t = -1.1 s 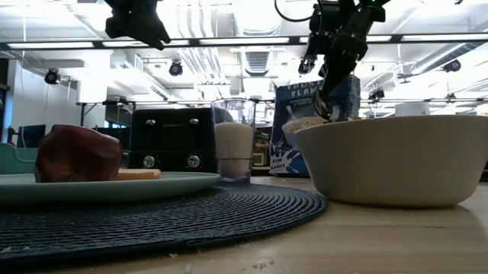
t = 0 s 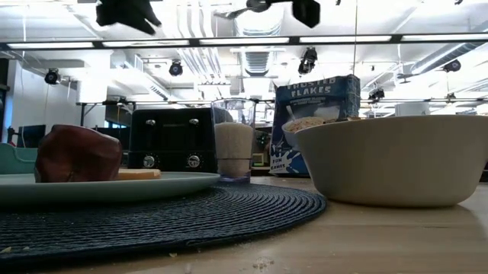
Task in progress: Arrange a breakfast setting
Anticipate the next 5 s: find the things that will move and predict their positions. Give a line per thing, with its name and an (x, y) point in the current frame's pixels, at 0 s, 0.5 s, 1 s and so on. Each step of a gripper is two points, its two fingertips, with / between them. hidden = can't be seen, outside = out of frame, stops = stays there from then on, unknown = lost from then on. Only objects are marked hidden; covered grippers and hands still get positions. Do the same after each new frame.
metal spoon: (245, 10) (237, 83) (230, 156) (252, 177) (254, 186) stops
robot's left gripper: (157, 36)/(162, 29) outside (122, 4)/outside (125, 12)/(127, 2) (124, 9)/outside outside (100, 34)/(98, 28) (100, 22)/(98, 16) (122, 47)/(120, 42) (131, 91)/(129, 87) (130, 112)/(129, 107)
robot's right gripper: outside (229, 57)/(229, 58) (231, 100)/(231, 100) (240, 113)/(242, 115) (226, 92)/(230, 98) (262, 32)/(265, 35) outside outside/(348, 3) (389, 1)/(386, 5) (390, 39)/(386, 42) (384, 57)/(381, 59)

